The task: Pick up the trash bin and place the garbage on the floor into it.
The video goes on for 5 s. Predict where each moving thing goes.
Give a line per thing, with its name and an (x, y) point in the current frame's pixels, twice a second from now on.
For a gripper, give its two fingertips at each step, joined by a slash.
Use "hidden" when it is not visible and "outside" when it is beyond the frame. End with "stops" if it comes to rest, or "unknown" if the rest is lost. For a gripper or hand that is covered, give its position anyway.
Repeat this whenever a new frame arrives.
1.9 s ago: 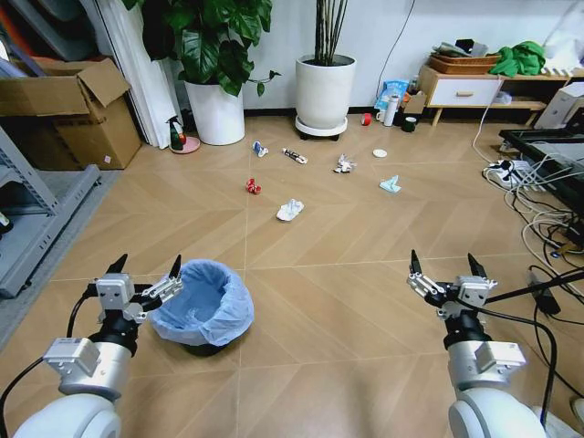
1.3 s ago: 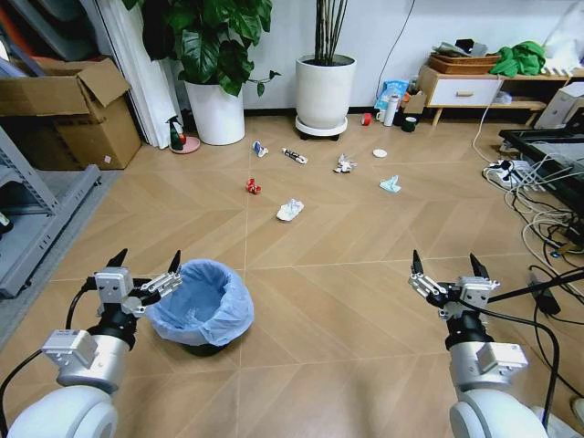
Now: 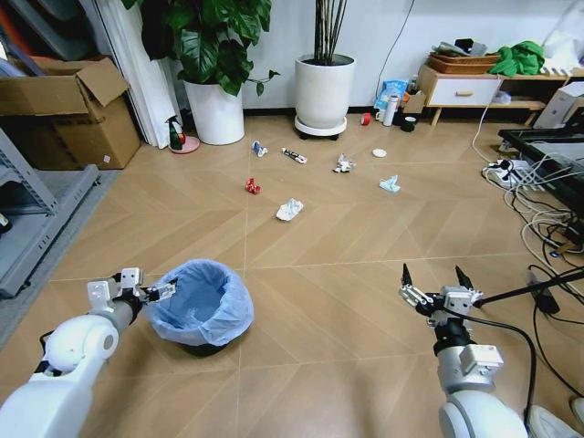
trash bin with blue liner: (202, 306) (202, 306) (202, 306) (202, 304) (199, 283) (197, 259) (205, 267) (208, 270) stops
crumpled white paper: (290, 210) (290, 210) (290, 210) (290, 210) (290, 210) (290, 214) (291, 223) (293, 245) (294, 272) (306, 295) (327, 325)
crushed red can: (253, 187) (253, 187) (253, 187) (253, 187) (253, 187) (253, 190) (252, 197) (251, 214) (249, 235) (258, 253) (271, 275)
long black and white package: (295, 156) (295, 156) (295, 156) (295, 156) (295, 156) (295, 158) (296, 163) (297, 175) (298, 190) (308, 202) (322, 215)
crushed blue and white cup: (260, 149) (260, 149) (260, 149) (260, 149) (260, 149) (260, 151) (259, 156) (259, 167) (257, 181) (265, 192) (276, 205)
robot's left gripper: (143, 285)/(175, 282) (146, 292)/(177, 290) (155, 296)/(174, 294) (167, 295)/(169, 295) (159, 281)/(159, 281) (154, 257)/(155, 256) (159, 264)/(159, 264) (161, 265)/(161, 265) (163, 266)/(163, 266) stops
robot's right gripper: (452, 267)/(407, 266) (449, 267)/(405, 265) (448, 266)/(404, 264) (449, 266)/(405, 264) (463, 259)/(418, 255) (470, 259)/(423, 255) (468, 261)/(421, 258) (468, 259)/(421, 257) (467, 260)/(419, 258) (466, 262)/(419, 259) (462, 263)/(416, 261)

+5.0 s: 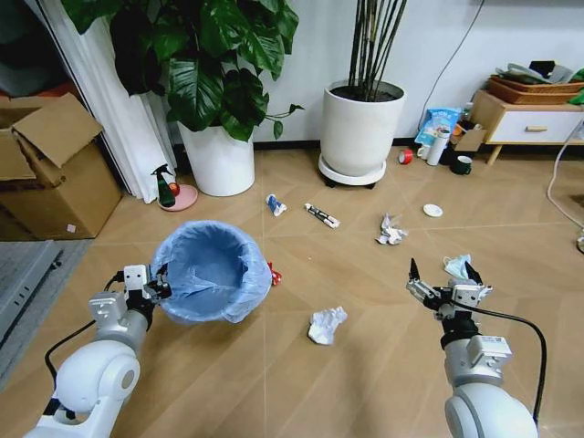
trash bin with blue liner: (212, 271) (212, 270) (208, 268) (203, 264) (201, 263) (201, 263) (202, 262) (203, 261) (204, 262) (218, 280) (226, 289)
crumpled white paper: (327, 325) (350, 355) (360, 369) (360, 372) (360, 373) (360, 374) (357, 378) (352, 369) (350, 339) (318, 240) (237, 240)
crushed red can: (271, 275) (287, 296) (293, 306) stops
long black and white package: (322, 215) (338, 230) (344, 236) stops
crushed blue and white cup: (276, 205) (288, 218) (293, 224) stops
robot's left gripper: (165, 266)/(166, 266) (166, 266)/(166, 266) (164, 266)/(164, 266) (157, 260)/(158, 260) (156, 262)/(156, 262) (156, 260)/(156, 260) (157, 259)/(157, 259) (158, 258)/(158, 258) (161, 261)/(161, 261) (177, 273)/(178, 273) (188, 280)/(188, 280)
robot's right gripper: (462, 263)/(416, 261) (460, 263)/(414, 261) (447, 270)/(404, 270) (403, 290)/(375, 306) (384, 344)/(368, 371) (372, 352)/(357, 377) (365, 363)/(355, 376) (359, 365)/(359, 366) (358, 332)/(358, 332) (334, 231)/(334, 231) (245, 231)/(245, 232)

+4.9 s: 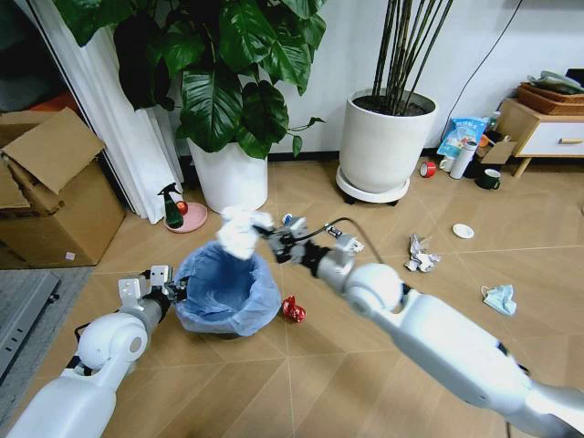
trash bin with blue liner: (226, 289) (224, 286) (221, 283) (218, 278) (219, 277) (220, 277) (221, 277) (221, 277) (221, 280) (223, 285) (225, 288)
crumpled white paper: (242, 232) (217, 275) (225, 295) (227, 292) (227, 292) (229, 292) (230, 293) (230, 292) (230, 296) (231, 301) (233, 303)
crushed red can: (293, 309) (293, 309) (293, 309) (293, 309) (293, 309) (293, 309) (293, 308) (294, 299) (293, 248) (262, 210) (214, 242)
robot's left gripper: (187, 279)/(187, 279) (185, 277)/(185, 277) (181, 274)/(181, 274) (175, 268)/(175, 268) (177, 269)/(177, 269) (179, 269)/(180, 269) (180, 268)/(180, 268) (180, 267)/(180, 267) (179, 269)/(179, 269) (184, 276)/(184, 276) (184, 276)/(185, 276)
robot's right gripper: (258, 226)/(258, 226) (222, 256)/(217, 261) (239, 220)/(216, 233) (322, 247)/(300, 260) (298, 297)/(279, 313) (307, 302)/(289, 317) (303, 307)/(292, 317) (299, 307)/(293, 313) (306, 263)/(298, 267) (278, 198)/(269, 205) (224, 247)/(214, 257)

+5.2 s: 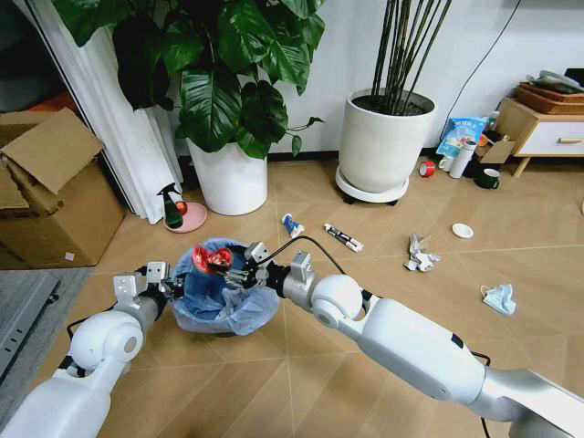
crumpled white paper: (233, 302) (233, 301) (235, 298) (236, 303) (236, 304) (236, 305) (237, 308) (240, 312) stops
crushed red can: (212, 259) (210, 310) (211, 308) (212, 312) (213, 314) (212, 315) (213, 318) (215, 321) stops
long black and white package: (344, 238) (344, 238) (344, 238) (346, 249) (353, 273) (362, 307) (367, 326) (367, 326) (367, 326) (365, 326) (367, 312)
crushed blue and white cup: (292, 226) hidden (292, 226) (293, 236) (295, 259) (298, 289) (299, 307) stops
robot's right gripper: (228, 249)/(212, 265) (262, 211)/(232, 227) (365, 222)/(336, 229) (398, 241)/(367, 246) (397, 244)/(367, 249) (397, 246)/(367, 252) (392, 271)/(367, 283) (386, 305)/(368, 324) (388, 321)/(369, 337) (375, 327)/(362, 337) (366, 330)/(363, 333)

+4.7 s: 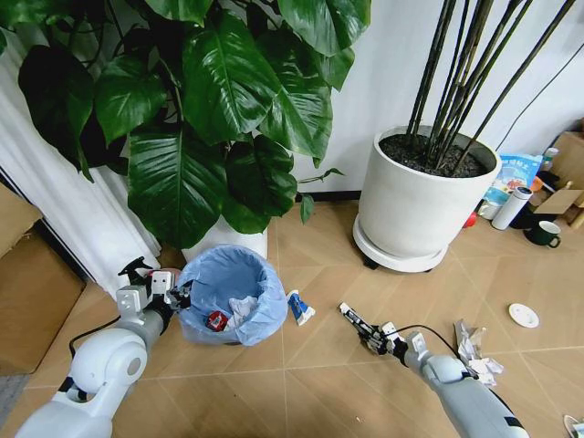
trash bin with blue liner: (231, 295) (232, 295) (234, 297) (240, 300) (246, 301) (244, 298) (241, 295) stops
crumpled white paper: (241, 311) (242, 312) (243, 314) (248, 317) (254, 316) (252, 314) (248, 311) stops
crushed red can: (217, 320) (217, 321) (218, 323) (223, 325) (229, 324) (227, 322) (225, 319) stops
long black and white package: (364, 327) (369, 303) (364, 275) (312, 240) (252, 247) (246, 270) (245, 301) stops
robot's left gripper: (191, 283)/(191, 283) (190, 282)/(191, 282) (192, 285)/(193, 285) (204, 285)/(204, 285) (210, 282)/(210, 282) (209, 281)/(209, 281) (202, 279)/(202, 279) stops
robot's right gripper: (370, 328)/(361, 335) (366, 331)/(365, 331) (374, 280)/(374, 280) (315, 246)/(315, 246) (254, 257)/(254, 257) (256, 253)/(247, 267) (303, 219)/(278, 239) (343, 278)/(321, 290) (315, 296)/(293, 308) (308, 301)/(296, 309) (302, 306)/(301, 307)

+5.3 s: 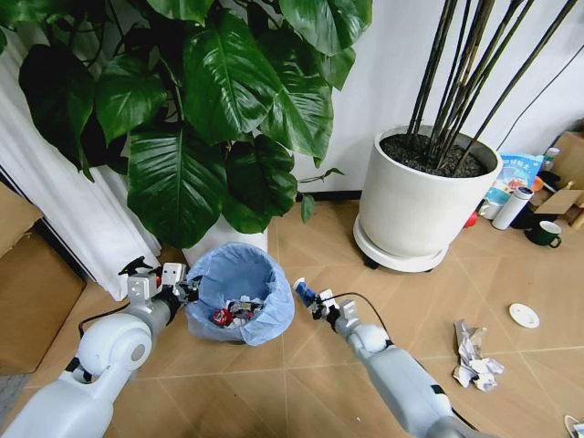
trash bin with blue liner: (239, 294) (245, 302) (252, 305) (254, 304) (252, 301) (252, 301) (251, 300) (252, 300) (253, 300) stops
crumpled white paper: (244, 310) (248, 318) (256, 321) (258, 321) (256, 318) (256, 318) (256, 318) (256, 318) (258, 318) (259, 317) (262, 314)
crushed red can: (222, 318) (227, 326) (235, 328) (237, 327) (235, 326) (234, 325) (234, 325) (234, 325) (236, 324) (237, 323) (240, 322)
long black and white package: (244, 308) (249, 316) (257, 318) (259, 318) (257, 315) (257, 314) (257, 314) (257, 314) (259, 313) stops
crushed blue and white cup: (307, 295) (329, 243) (280, 263) (255, 281) (245, 297) (245, 296) (245, 296) (245, 295) (247, 295) (248, 294) (251, 293)
robot's left gripper: (200, 278)/(201, 278) (208, 285)/(208, 285) (220, 287)/(220, 287) (219, 285)/(219, 285) (215, 284)/(215, 284) (214, 285)/(214, 285) (213, 284)/(213, 284) stops
robot's right gripper: (306, 297)/(306, 297) (329, 246)/(329, 246) (276, 257)/(276, 258) (265, 273)/(255, 284) (330, 228)/(302, 243) (383, 248)/(350, 257) (395, 263)/(361, 271) (399, 264)/(365, 271) (402, 265)/(368, 272) (404, 266)/(370, 272) (420, 266)/(387, 275)

